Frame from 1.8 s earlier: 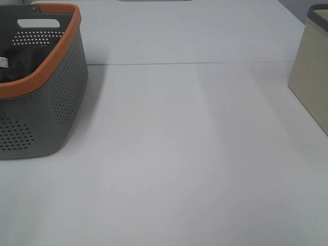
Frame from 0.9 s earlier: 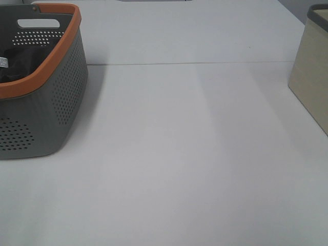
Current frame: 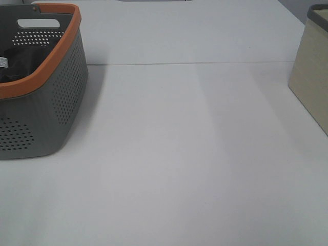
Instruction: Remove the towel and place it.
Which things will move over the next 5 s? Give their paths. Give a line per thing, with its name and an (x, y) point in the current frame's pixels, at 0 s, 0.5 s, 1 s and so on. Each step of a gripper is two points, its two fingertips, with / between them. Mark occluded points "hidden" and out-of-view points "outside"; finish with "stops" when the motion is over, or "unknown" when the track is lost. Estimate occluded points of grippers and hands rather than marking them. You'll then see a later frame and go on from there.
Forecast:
left gripper: outside outside outside outside outside outside outside outside (1, 78)/(12, 77) (9, 86)/(18, 85) (12, 88)/(17, 88)

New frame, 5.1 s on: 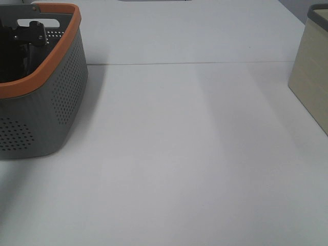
dark grey towel: (23, 65) (22, 63) (20, 55) (18, 46) (32, 41) (92, 44) (153, 47) (193, 50) (184, 51) (184, 52) (183, 55)
left gripper: (12, 88)/(16, 88) (4, 77)/(8, 77) outside outside outside outside outside outside outside outside outside
right gripper: outside outside outside outside outside outside outside (242, 27)/(242, 33) (233, 44)/(230, 51) (227, 60)/(217, 69) (225, 73)/(216, 82)

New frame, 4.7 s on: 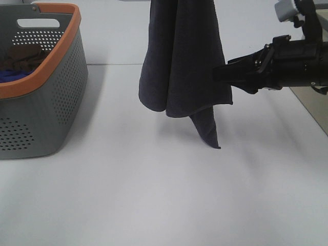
dark grey towel: (184, 53) (183, 56) (181, 59) (189, 53) (198, 45) (184, 33) (181, 22) (200, 70) (195, 90) (189, 108) (183, 121)
left gripper: outside outside outside outside outside outside outside (153, 64)/(157, 63) (140, 98)/(144, 97) (127, 133)/(132, 132) (119, 153)/(124, 152)
right gripper: (225, 65)/(213, 75) (225, 78)/(218, 85) (224, 91)/(224, 96) outside outside outside outside (263, 52)/(266, 54) (265, 85)/(268, 87) (267, 118)/(270, 119) (268, 136)/(276, 137)

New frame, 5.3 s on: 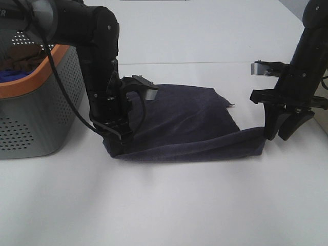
left gripper: (112, 155)/(118, 154) (109, 150)/(129, 159) (123, 81)/(157, 93) outside outside outside outside outside outside outside outside
right gripper: (268, 139)/(283, 140) (265, 123)/(295, 125) (276, 82)/(309, 85) outside outside outside outside outside outside outside outside

